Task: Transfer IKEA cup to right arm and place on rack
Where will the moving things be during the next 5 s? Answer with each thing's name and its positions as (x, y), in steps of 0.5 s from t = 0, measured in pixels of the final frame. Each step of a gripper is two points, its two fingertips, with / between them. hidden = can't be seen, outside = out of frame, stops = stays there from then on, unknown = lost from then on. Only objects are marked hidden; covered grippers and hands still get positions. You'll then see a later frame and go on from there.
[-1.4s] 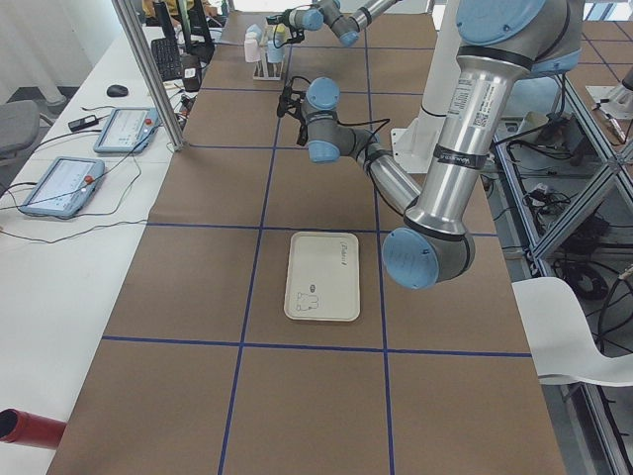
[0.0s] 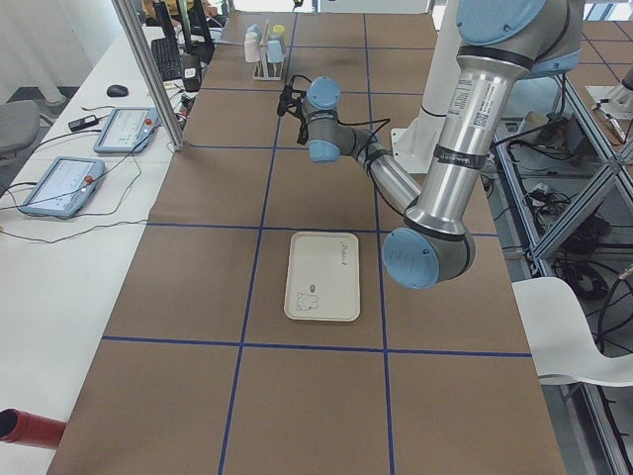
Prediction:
robot's left gripper: (301, 137)/(310, 112) (301, 137)/(310, 112) (302, 138)/(310, 113) (302, 139)/(310, 114) (302, 141)/(310, 116) (292, 171)/(305, 148) (262, 233)/(280, 213) (250, 297)/(269, 274) (257, 352)/(274, 322) (278, 372)/(290, 338) (281, 366)/(296, 332)
robot's right gripper: (296, 8)/outside (301, 10)/outside (307, 14)/(305, 1) (314, 10)/outside outside outside (319, 5)/outside stops

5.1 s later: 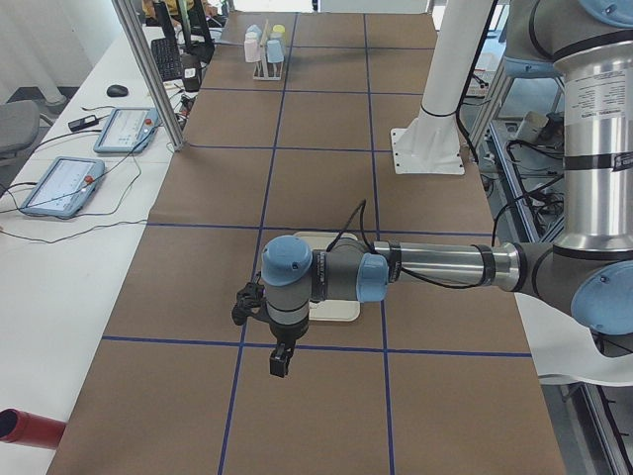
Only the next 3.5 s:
robot's left gripper: (278, 363)/(294, 328) (281, 355)/(293, 319) (279, 352)/(292, 316) (274, 346)/(288, 312) stops

